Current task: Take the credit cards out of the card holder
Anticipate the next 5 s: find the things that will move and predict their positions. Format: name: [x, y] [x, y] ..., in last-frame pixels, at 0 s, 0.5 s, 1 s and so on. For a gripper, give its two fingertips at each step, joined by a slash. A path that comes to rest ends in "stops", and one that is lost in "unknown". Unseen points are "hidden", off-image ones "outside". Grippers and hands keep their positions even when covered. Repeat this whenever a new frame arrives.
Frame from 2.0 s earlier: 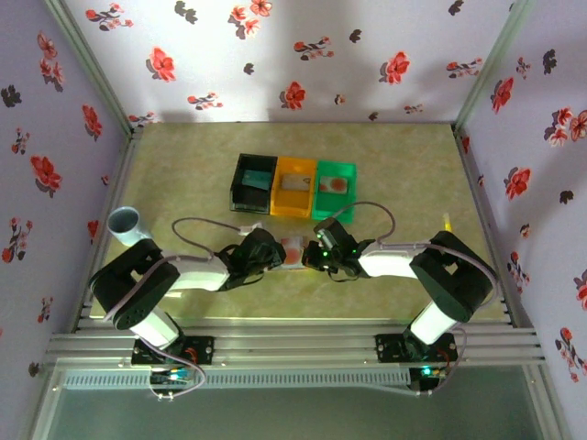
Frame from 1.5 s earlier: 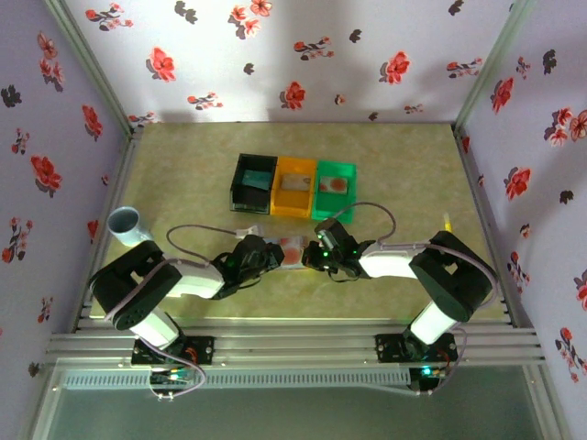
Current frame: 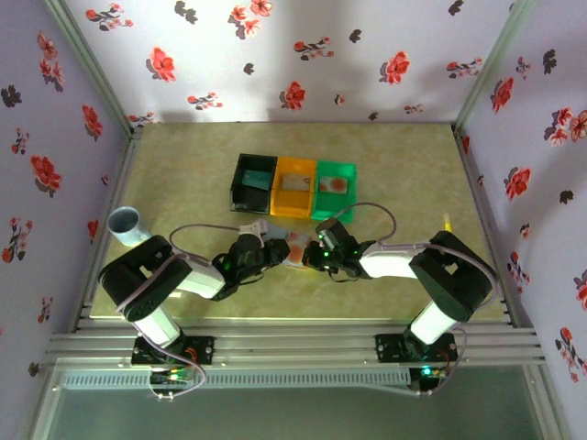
card with red circles: [296, 249] [296, 249] [294, 250] [291, 251] [287, 252] [281, 250] [276, 248] [271, 254] [274, 255] [276, 252] [278, 251]
robot's left gripper: [288, 246]/[291, 245] [288, 247]/[289, 246] [288, 247]/[289, 247] [283, 251]/[284, 251] [278, 251]/[278, 251] [273, 248]/[274, 247] [268, 247]/[268, 246] [262, 251]/[262, 251] [266, 253]/[267, 253] stops
robot's right gripper: [304, 258]/[305, 259] [304, 258]/[305, 259] [304, 258]/[305, 259] [304, 259]/[305, 259] [304, 259]/[305, 259] [304, 259]/[305, 259] [305, 257]/[306, 257] [298, 238]/[310, 238] [291, 245]/[300, 245] [284, 246]/[292, 246] [282, 248]/[286, 248]

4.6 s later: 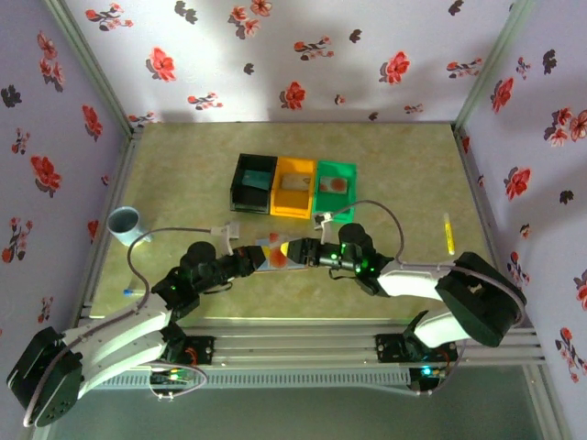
card with red circles: [277, 251] [278, 251] [280, 251] [280, 261] [281, 273] [282, 278] [283, 280] [284, 278] [290, 260] [295, 242] [300, 227]
robot's left gripper: [268, 249]/[269, 249] [268, 250]/[269, 249] [269, 250]/[269, 250] [254, 244]/[267, 243] [260, 258]/[276, 261] [268, 267]/[278, 271] [271, 273]/[276, 274] [275, 274]/[275, 274] [267, 258]/[268, 258] [277, 234]/[277, 234] [290, 229]/[291, 228]
robot's right gripper: [283, 247]/[290, 247] [283, 248]/[286, 248] [283, 248]/[284, 248] [288, 254]/[288, 254] [285, 270]/[285, 270] [285, 276]/[285, 275] [285, 277]/[285, 277] [287, 275]/[289, 272] [319, 242]/[337, 231] [322, 234]/[338, 234] [319, 234]/[329, 236]

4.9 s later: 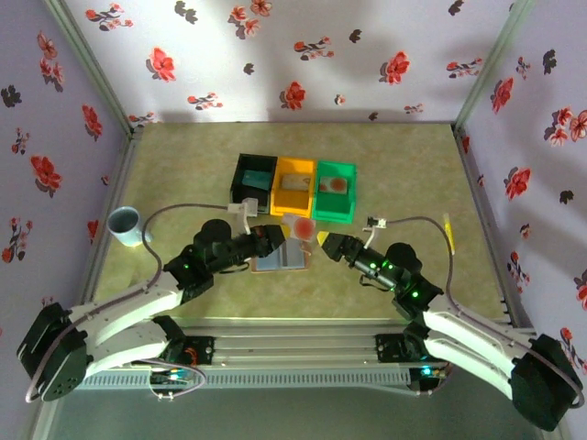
card with red circles: [299, 227] [303, 227] [308, 230] [311, 235] [313, 231] [328, 213] [337, 199] [337, 191] [337, 182] stops
robot's left gripper: [288, 229]/[289, 229] [294, 228]/[294, 228] [298, 234]/[299, 234] [300, 237]/[300, 237] [298, 237]/[300, 237] [272, 228]/[289, 228] [204, 220]/[236, 216] [181, 233]/[216, 231] stops
robot's right gripper: [321, 234]/[331, 236] [316, 235]/[324, 236] [315, 236]/[322, 236] [317, 236]/[320, 236] [318, 236]/[318, 236] [330, 224]/[330, 224] [356, 189]/[357, 189] [352, 171]/[353, 172] [341, 177]/[342, 178] [335, 180]/[336, 180] [332, 175]/[333, 175]

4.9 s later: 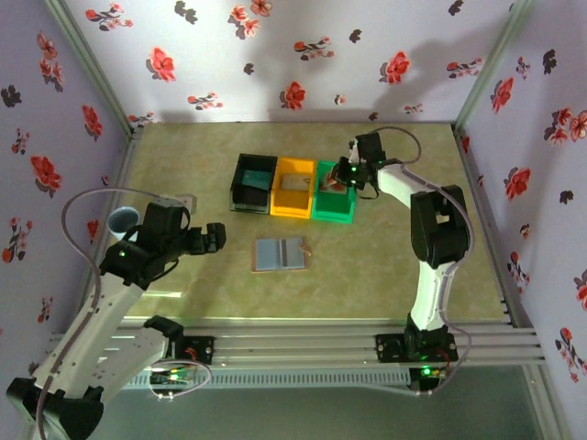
robot's left gripper: [183, 232]/[218, 230] [184, 232]/[219, 230] [184, 232]/[219, 230] [184, 232]/[219, 231] [190, 237]/[225, 234] [218, 260]/[250, 254] [225, 266]/[258, 263] [225, 271]/[258, 267] [228, 274]/[260, 270] stops
robot's right gripper: [333, 176]/[333, 176] [331, 177]/[332, 177] [329, 174]/[335, 177] [331, 161]/[344, 166] [335, 157]/[349, 163] [301, 229]/[315, 232] [292, 249]/[305, 252] [292, 258]/[306, 261] [293, 258]/[305, 260] [295, 258]/[304, 260] [292, 256]/[298, 257]

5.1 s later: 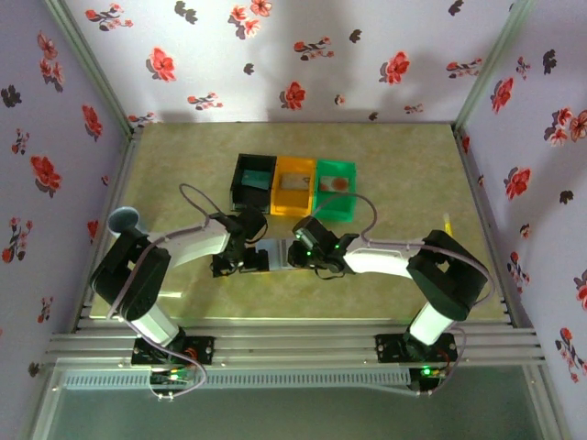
white patterned card: [291, 252] [291, 252] [291, 252] [289, 252] [286, 249] [284, 247] hidden [269, 252] stops
robot's left gripper: [229, 274]/[261, 270] [229, 274]/[261, 270] [229, 274]/[261, 270] [229, 274]/[261, 270] [228, 274]/[260, 270] [216, 270]/[248, 262] [205, 267]/[237, 256] [213, 272]/[245, 263] [223, 275]/[254, 267] stops
robot's right gripper: [292, 256]/[298, 257] [295, 256]/[304, 257] [295, 258]/[303, 259] [292, 258]/[298, 258] [286, 255]/[292, 256] [274, 253]/[281, 253] [257, 256]/[267, 257] [272, 242]/[279, 243] [273, 248]/[280, 249] [274, 252]/[281, 253] [271, 252]/[276, 253]

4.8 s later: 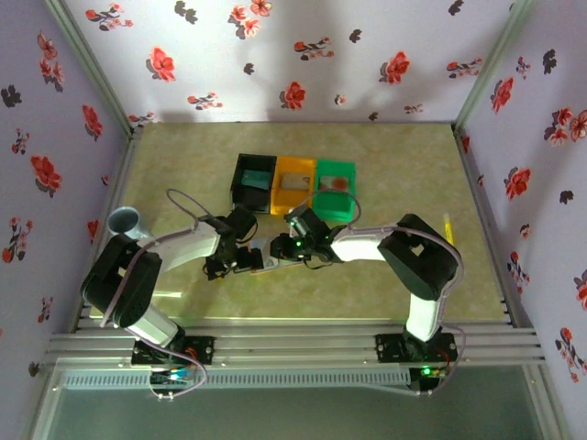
white patterned card: [267, 252] [267, 252] [270, 251] [278, 249] [285, 244] [286, 241] [281, 244] [278, 243] [274, 241] [272, 240] [265, 226]
robot's left gripper: [224, 276]/[256, 269] [224, 276]/[256, 269] [224, 276]/[256, 269] [224, 276]/[256, 269] [223, 272]/[254, 265] [232, 252]/[261, 247] [256, 246]/[275, 240] [266, 242]/[275, 238] [269, 239]/[272, 237] [269, 237]/[269, 237] [262, 224]/[262, 223]
robot's right gripper: [272, 252]/[278, 253] [273, 253]/[275, 254] [277, 252]/[278, 252] [286, 248]/[286, 248] [294, 242]/[294, 242] [296, 241]/[296, 241] [290, 242]/[290, 242] [286, 239]/[286, 239] [285, 240]/[285, 240] [288, 239]/[290, 239] [283, 236]/[291, 238]

